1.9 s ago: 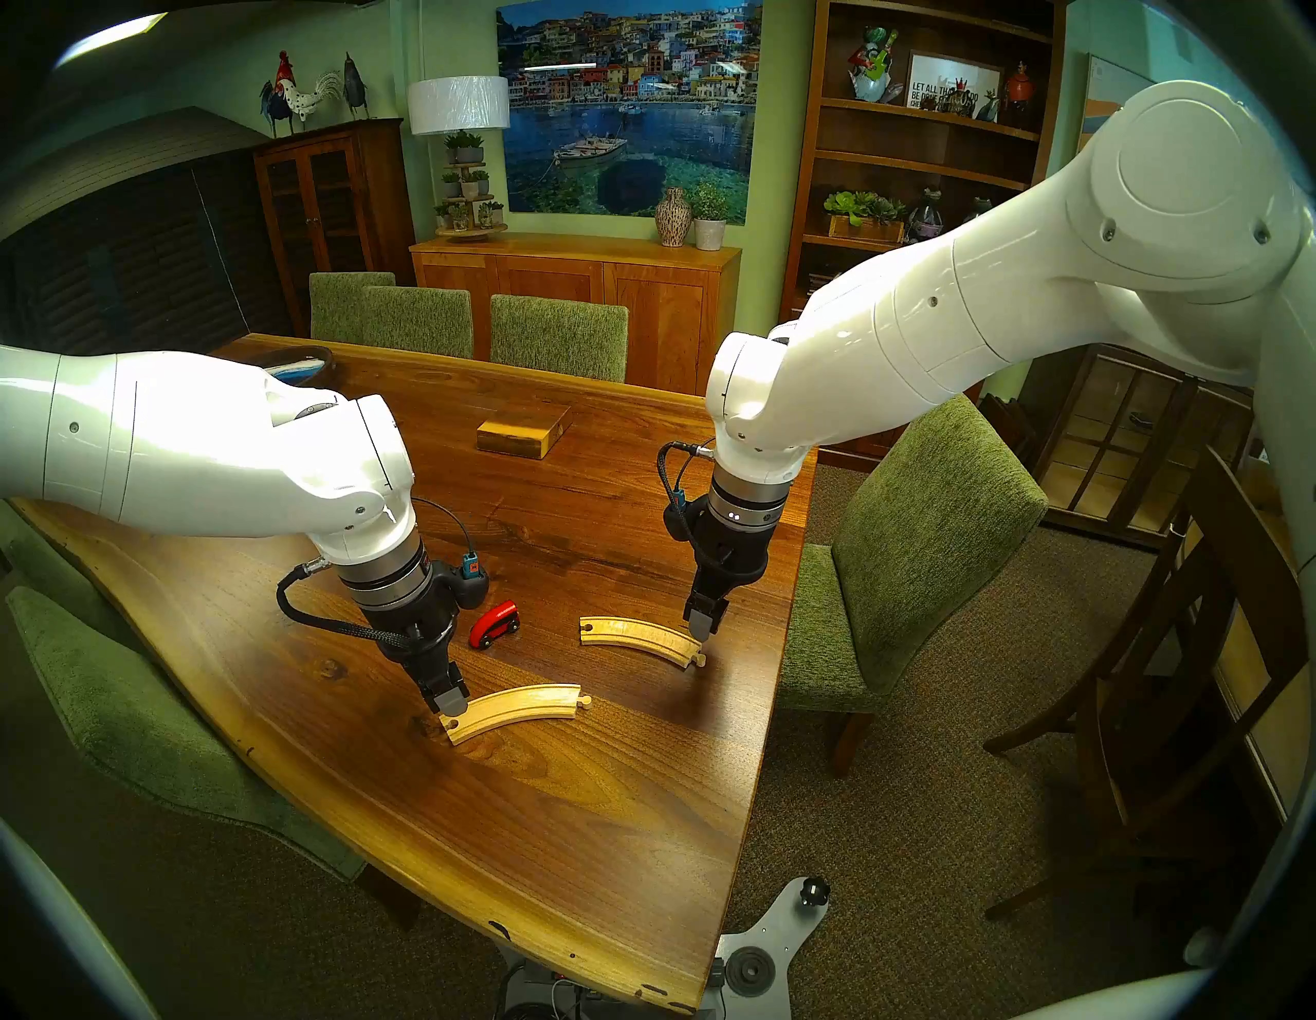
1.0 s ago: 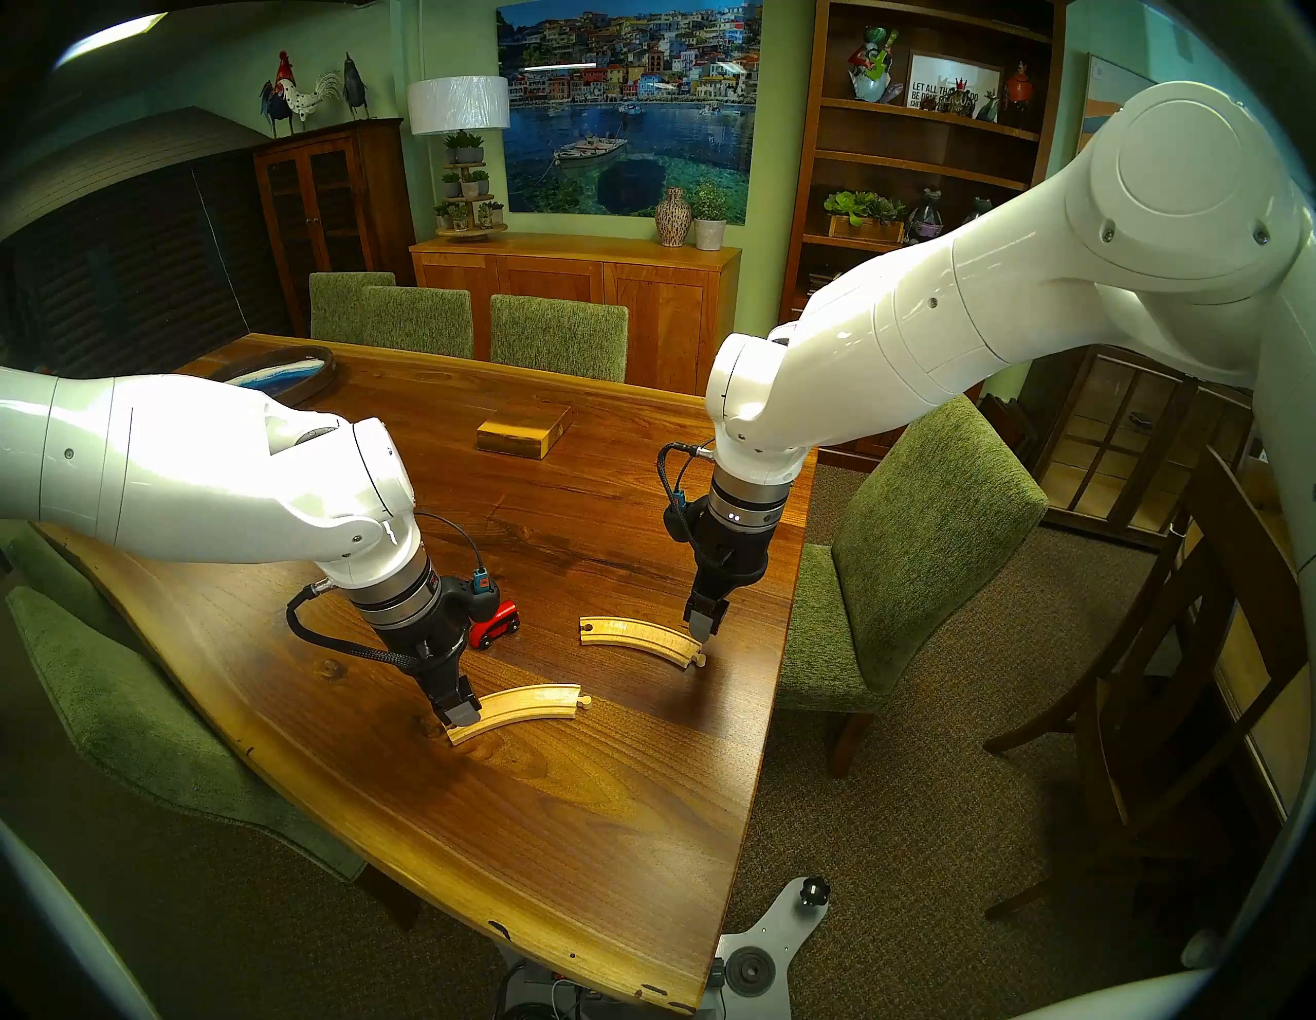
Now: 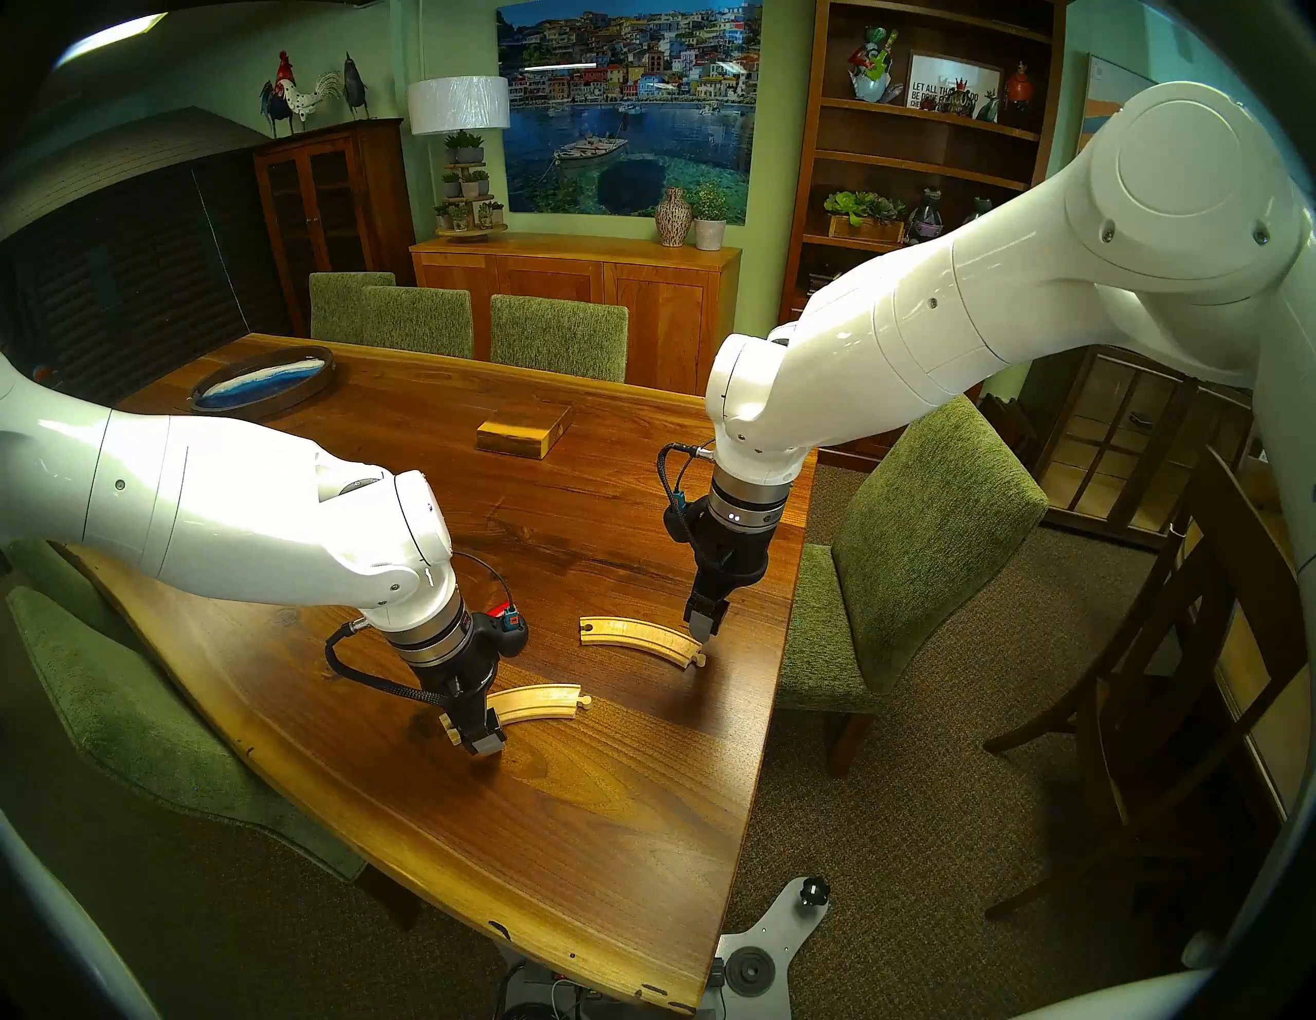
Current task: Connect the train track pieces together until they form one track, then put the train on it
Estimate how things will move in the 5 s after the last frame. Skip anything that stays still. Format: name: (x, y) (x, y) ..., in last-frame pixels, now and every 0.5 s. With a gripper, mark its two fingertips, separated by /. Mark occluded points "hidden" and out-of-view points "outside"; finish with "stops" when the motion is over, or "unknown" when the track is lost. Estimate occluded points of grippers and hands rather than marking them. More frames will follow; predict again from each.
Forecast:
curved wooden track piece: (514, 707) (516, 707) (508, 704) (494, 699) (483, 693) (486, 680) stops
robot's left gripper: (474, 676)/(489, 730) (481, 689)/(485, 704) (464, 703)/(467, 717) (447, 699)/(451, 712) (445, 679)/(449, 690) (451, 665)/(455, 675) stops
robot's right gripper: (733, 576)/(709, 619) (733, 576)/(709, 619) (733, 576)/(709, 619) (733, 576)/(709, 619) (733, 576)/(709, 619) (733, 576)/(709, 619) (733, 576)/(709, 619) (732, 577)/(707, 621) (705, 574)/(682, 620) (695, 576)/(671, 621) (690, 593)/(665, 633)

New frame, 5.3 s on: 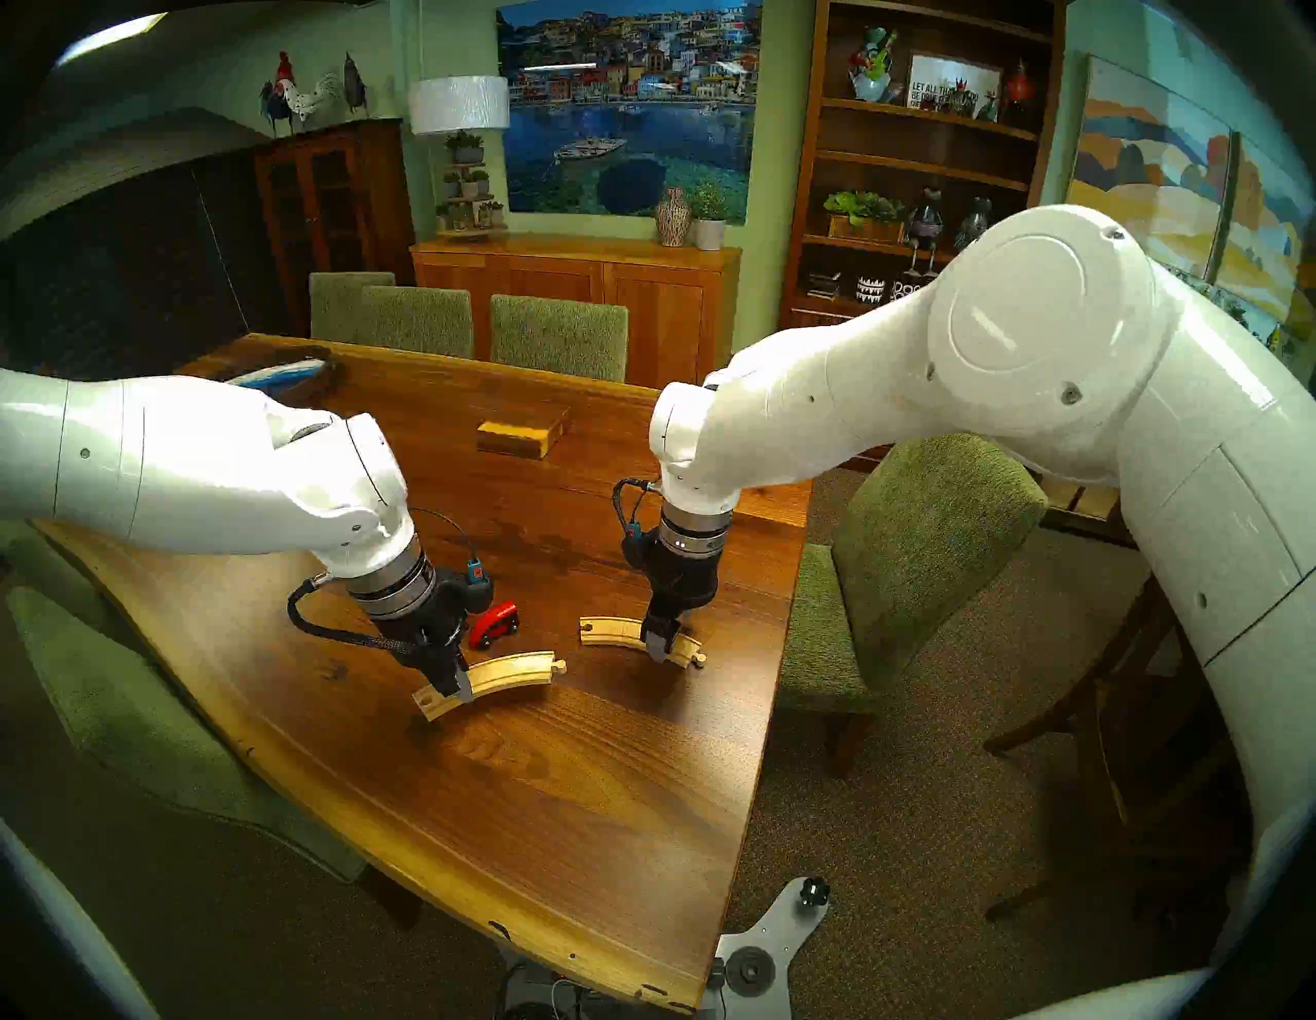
robot's right gripper: (690, 601)/(665, 641) (689, 603)/(664, 643) (681, 614)/(675, 624) (693, 631)/(688, 640) (684, 645)/(678, 654) stops

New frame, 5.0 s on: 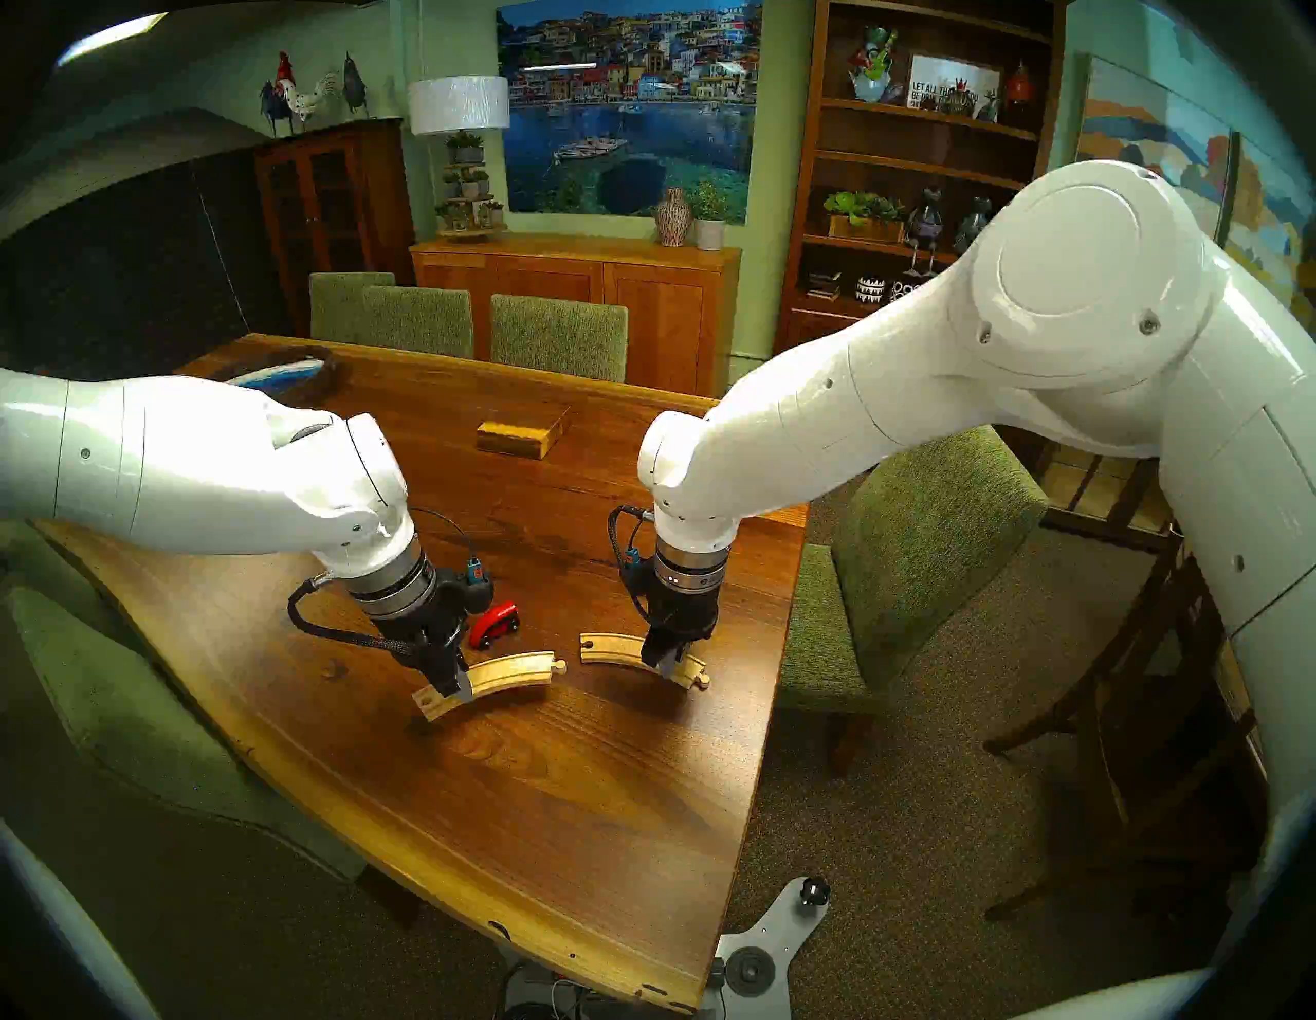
curved wooden track piece: (489, 677) (489, 677) (496, 668) (507, 664) (517, 663) stops
robot's left gripper: (451, 663)/(455, 673) (451, 663)/(455, 673) (457, 655)/(462, 665) (475, 649)/(480, 658) (487, 653)/(492, 661) (489, 652)/(495, 661) (486, 651)/(492, 659) (488, 650)/(494, 659) (493, 652)/(498, 661) (492, 656)/(498, 664) (486, 645)/(513, 688)

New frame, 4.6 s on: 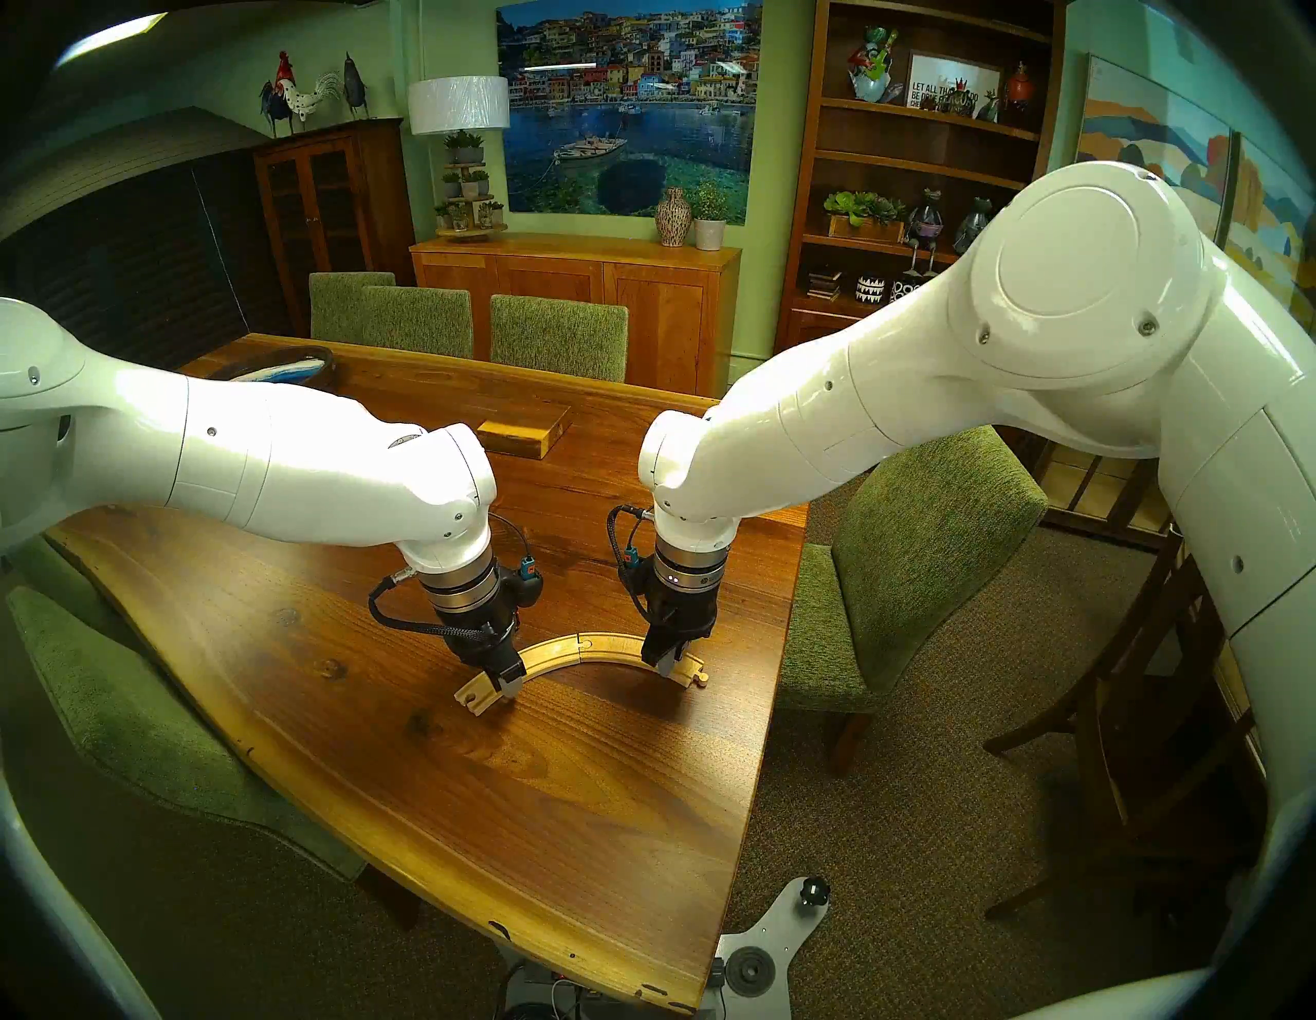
robot's left gripper: (490, 652)/(501, 669) (486, 646)/(513, 689) (482, 632)/(509, 674) (470, 607)/(499, 647) (470, 591)/(500, 629) (472, 590)/(502, 628) (473, 590)/(502, 628) (473, 590)/(503, 628) (473, 586)/(503, 623) stops

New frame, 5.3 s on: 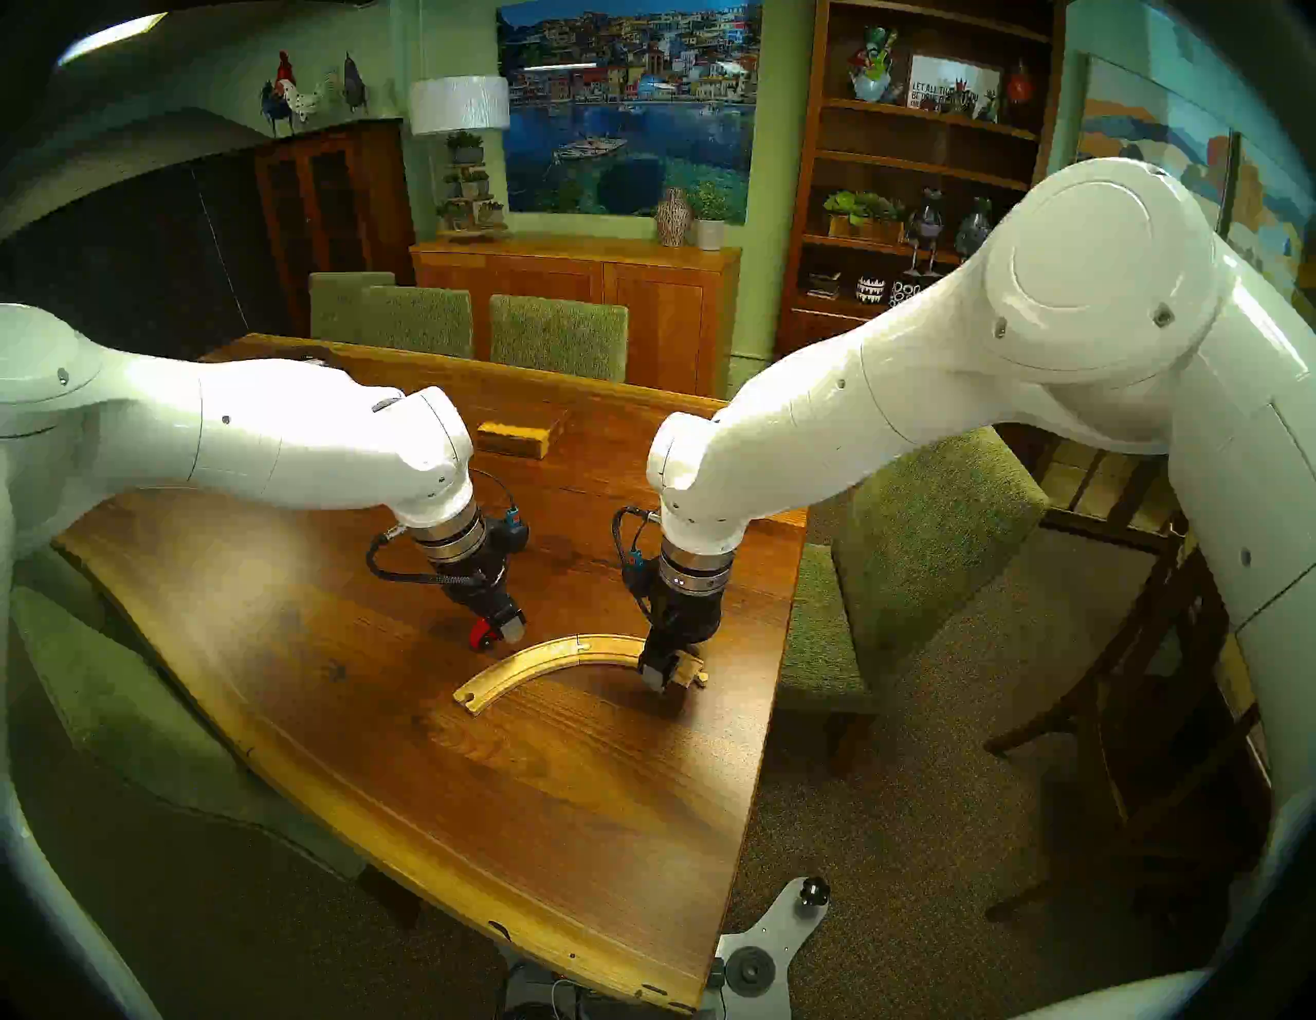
red toy train: (493, 625) (494, 627) (496, 632) (492, 630) (488, 631) (486, 640) (488, 650) (491, 656) (493, 659) (496, 667) (496, 671)
robot's left gripper: (478, 588)/(507, 625) (484, 599)/(500, 620) (488, 609)/(491, 613) (487, 608)/(489, 611) (479, 614)/(482, 617) (475, 621)/(477, 625) (478, 626)/(480, 630) (483, 635)/(485, 639) (487, 639)/(489, 642) stops

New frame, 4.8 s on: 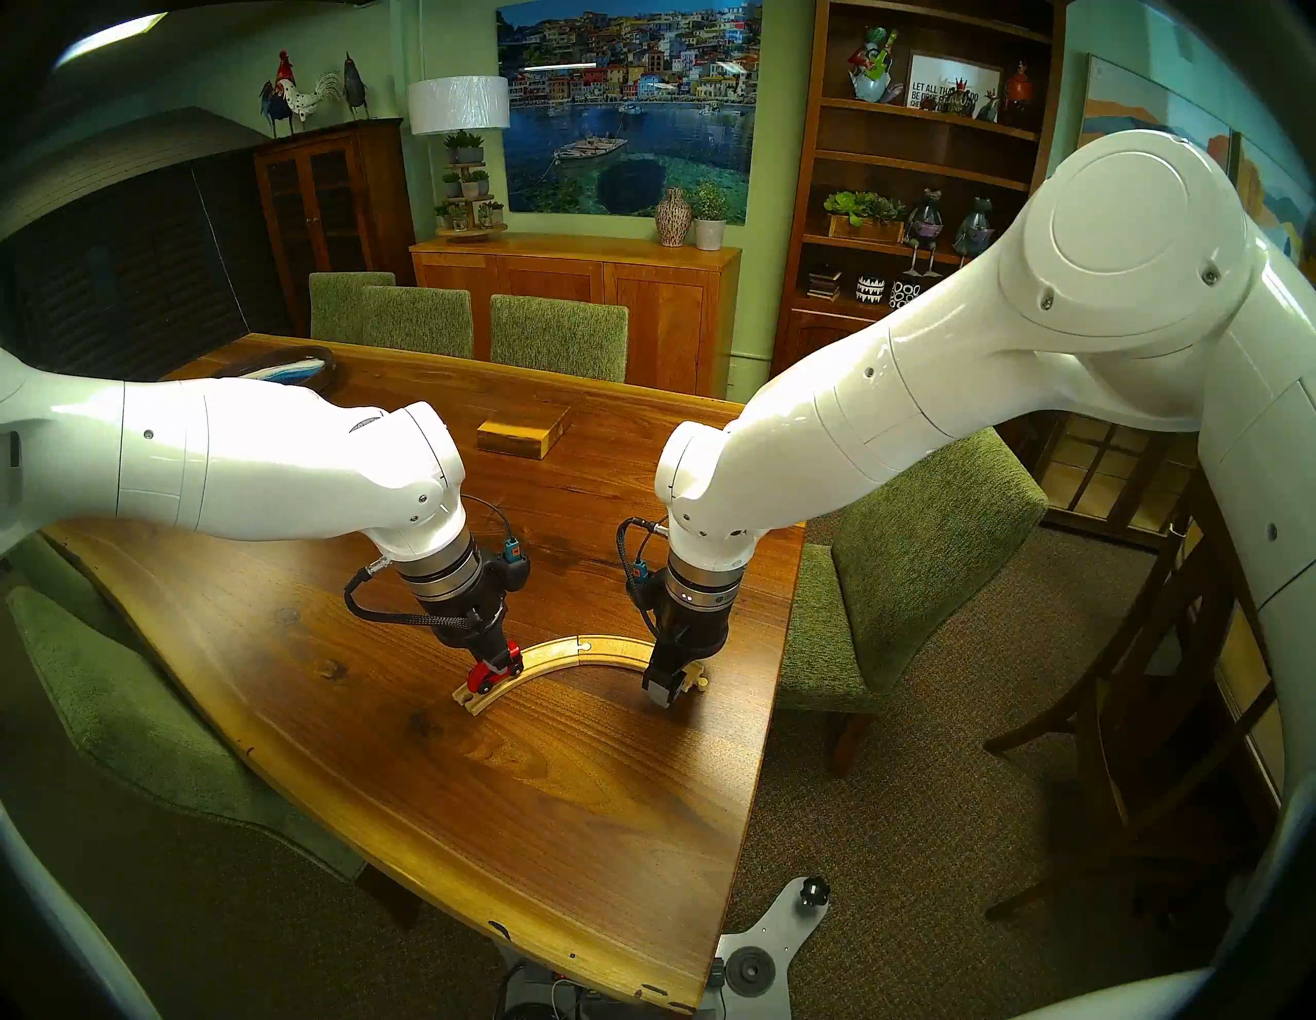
robot's left gripper: (489, 647)/(491, 650) (489, 649)/(491, 652) (487, 648)/(494, 658) (481, 647)/(491, 659) (479, 645)/(491, 661) (472, 636)/(503, 678) (453, 626)/(484, 671) (430, 642)/(460, 688) (438, 666)/(441, 670) stops
robot's right gripper: (698, 640)/(669, 685) (699, 638)/(670, 683) (699, 637)/(671, 683) (699, 638)/(670, 683) (698, 639)/(669, 684) (697, 639)/(668, 685) (696, 640)/(668, 685) (698, 639)/(669, 686) (700, 640)/(671, 688) (706, 630)/(679, 680) (711, 607)/(684, 658)

